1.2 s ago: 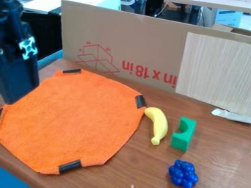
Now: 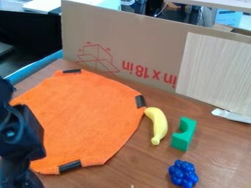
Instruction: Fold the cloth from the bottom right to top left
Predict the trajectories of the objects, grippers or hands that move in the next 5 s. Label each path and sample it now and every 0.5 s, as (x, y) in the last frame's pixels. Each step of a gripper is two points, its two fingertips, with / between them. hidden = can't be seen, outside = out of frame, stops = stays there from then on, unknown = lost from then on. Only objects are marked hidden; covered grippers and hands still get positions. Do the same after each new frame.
orange cloth with black tape: (70, 120) (70, 120) (70, 120) (70, 119) (69, 118) (69, 118) (67, 117) (65, 109) (65, 107) (65, 103) (63, 99)
black robot gripper: (26, 187)/(37, 187) (38, 187)/(49, 182) (43, 181)/(53, 173) (54, 179)/(61, 171) (65, 178)/(68, 169) (65, 183)/(68, 172) (53, 179)/(56, 166) (38, 144)/(43, 134) (35, 121)/(40, 116) (37, 97)/(43, 94) (39, 79)/(45, 79)

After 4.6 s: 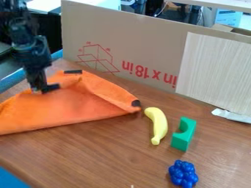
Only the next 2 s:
orange cloth with black tape: (65, 102) (64, 97) (66, 89) (68, 88) (69, 91)
black robot gripper: (37, 92)/(44, 89) (41, 77)/(47, 77) (49, 68)/(55, 68) (52, 68)/(58, 69) (53, 73)/(60, 72)

